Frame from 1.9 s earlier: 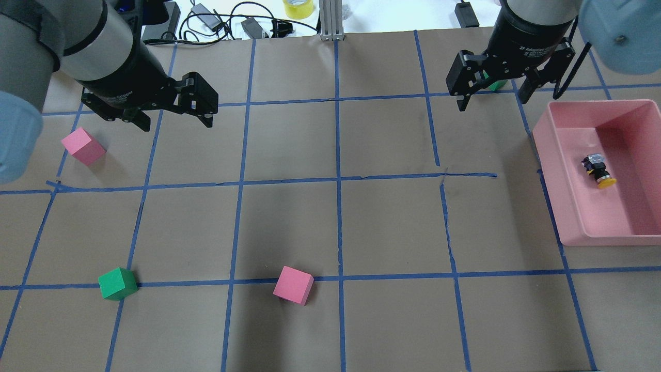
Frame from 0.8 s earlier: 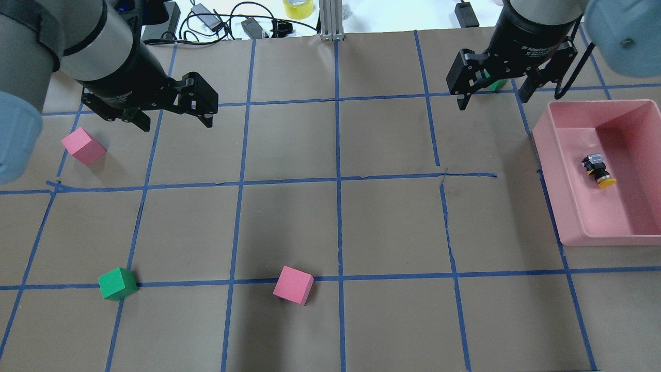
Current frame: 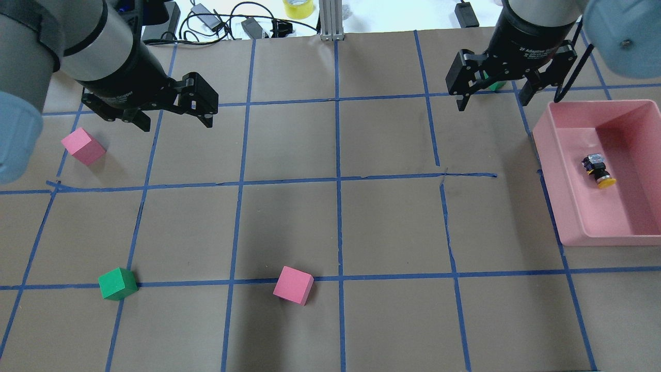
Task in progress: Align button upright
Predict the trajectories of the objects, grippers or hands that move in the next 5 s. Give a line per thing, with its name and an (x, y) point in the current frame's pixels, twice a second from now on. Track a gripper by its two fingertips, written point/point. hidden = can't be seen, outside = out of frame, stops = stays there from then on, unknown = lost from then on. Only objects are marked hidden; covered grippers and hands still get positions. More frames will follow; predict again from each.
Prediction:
robot's right gripper: (462, 106)/(519, 102) (463, 106)/(520, 101) (463, 107)/(520, 103) (465, 108)/(522, 104) (501, 99)/(559, 98) (569, 105)/(625, 106) (600, 129)/(651, 132) (599, 151)/(646, 154) (592, 160)/(634, 165) (585, 164)/(626, 168) (588, 172)/(611, 174)

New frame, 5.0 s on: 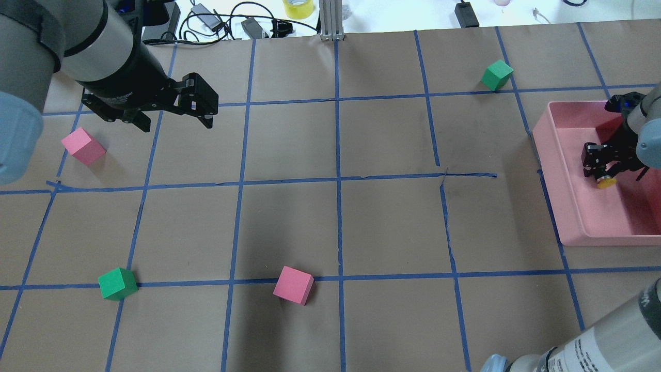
black push button with yellow cap: (599, 170) (606, 153) (613, 136) (585, 118) (525, 99) (447, 91) (383, 109) (342, 125) (329, 133) (327, 138) (328, 142)
robot's right gripper: (586, 171)/(613, 174) (598, 166)/(615, 167) (604, 140)/(623, 140) (602, 113)/(622, 112) (537, 96)/(556, 94) (434, 93)/(451, 92) (369, 110)/(385, 111) (335, 127)/(350, 128) (321, 137)/(335, 138) (321, 143)/(336, 144) (315, 142)/(349, 143)

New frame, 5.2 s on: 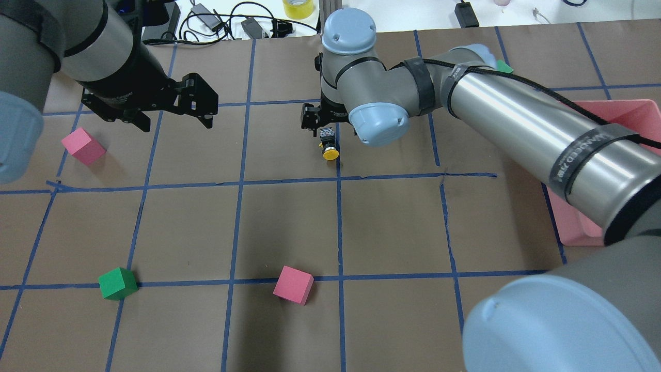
robot's left gripper: (151, 127)/(208, 123) (151, 127)/(208, 123) (152, 128)/(209, 123) (163, 135)/(218, 131) (213, 136)/(259, 134) (261, 141)/(303, 142) (291, 146)/(327, 147) (307, 150)/(339, 150) (310, 145)/(341, 143) (314, 147)/(344, 145) (322, 146)/(338, 144)
robot's right gripper: (318, 134)/(355, 133) (382, 113)/(426, 107) (439, 101)/(489, 92) (445, 91)/(496, 81) (454, 91)/(505, 79) (462, 93)/(514, 81) stops

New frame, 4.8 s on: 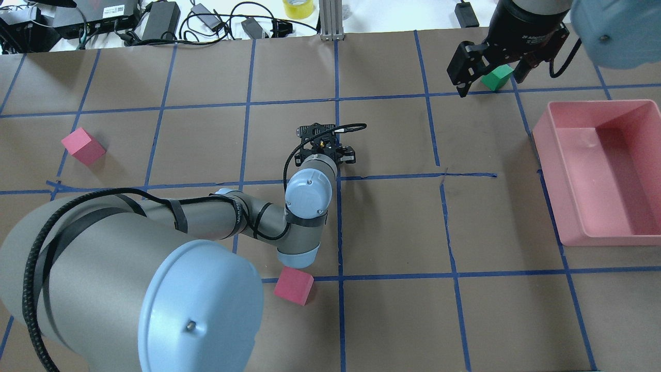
black push button with yellow cap: (328, 144) (328, 143) (329, 142) (332, 143) (337, 156) (344, 169) stops
robot's left gripper: (318, 147)/(341, 145) (324, 143)/(337, 142) (324, 135)/(337, 134) (325, 140)/(339, 140) (331, 169)/(345, 165) (343, 177)/(353, 167) (344, 177)/(350, 165) (335, 173)/(341, 162) (339, 173)/(344, 162) (336, 178)/(344, 159) (321, 175)/(338, 145)

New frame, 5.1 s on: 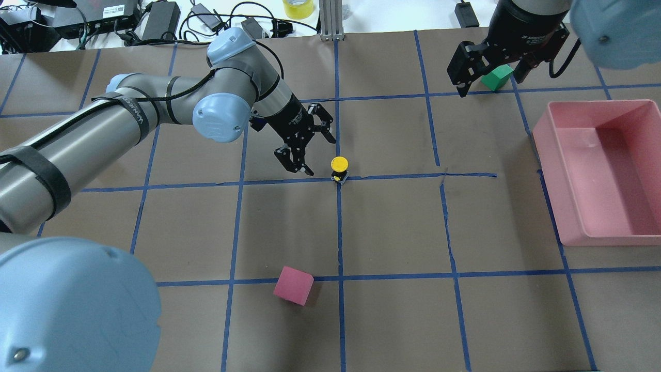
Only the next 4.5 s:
robot's left gripper: (314, 173)/(333, 143) (271, 153)/(306, 132) (222, 128)/(268, 123) (192, 105)/(245, 100) (176, 114)/(231, 116) (169, 137)/(224, 142) (140, 111)/(198, 113) (155, 100)/(210, 98) (173, 100)/(229, 100) (167, 100)/(223, 102)
robot's right gripper: (462, 92)/(514, 79) (463, 102)/(515, 90) (463, 129)/(515, 118) stops

